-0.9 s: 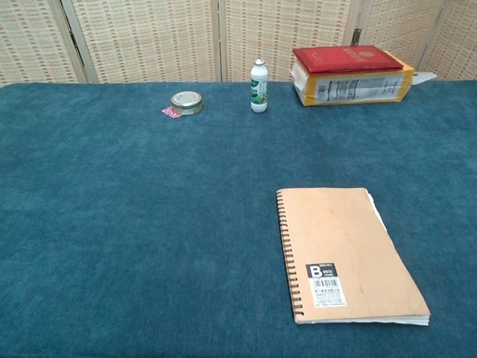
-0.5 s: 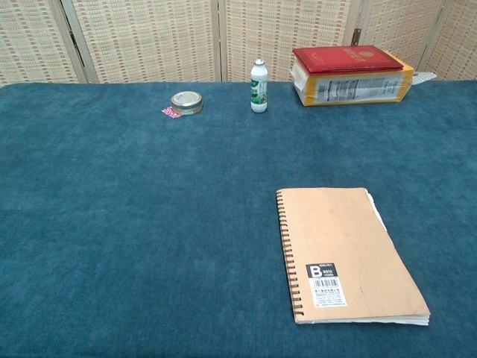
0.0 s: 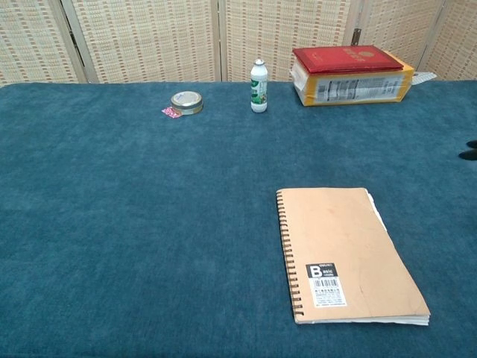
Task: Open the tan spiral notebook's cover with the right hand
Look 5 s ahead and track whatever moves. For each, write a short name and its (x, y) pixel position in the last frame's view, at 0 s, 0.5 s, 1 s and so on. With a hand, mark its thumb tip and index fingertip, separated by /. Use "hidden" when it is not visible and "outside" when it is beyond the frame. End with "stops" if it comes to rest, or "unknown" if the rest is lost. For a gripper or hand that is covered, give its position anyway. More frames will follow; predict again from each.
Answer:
tan spiral notebook: (343, 255) (343, 255) (343, 255) (343, 255) (343, 255) (342, 254) (343, 251) (340, 242) (306, 240) (288, 255) (288, 255)
five-fingered robot hand: (476, 242)/(459, 155) (444, 264)/(399, 183) (429, 266)/(387, 185) (414, 264)/(375, 185) (403, 257)/(368, 179) (393, 250)/(362, 175) (383, 240)/(346, 165) (350, 215)/(306, 134) (283, 201)/(248, 119) (236, 224)/(200, 155) (305, 179)/(271, 101)

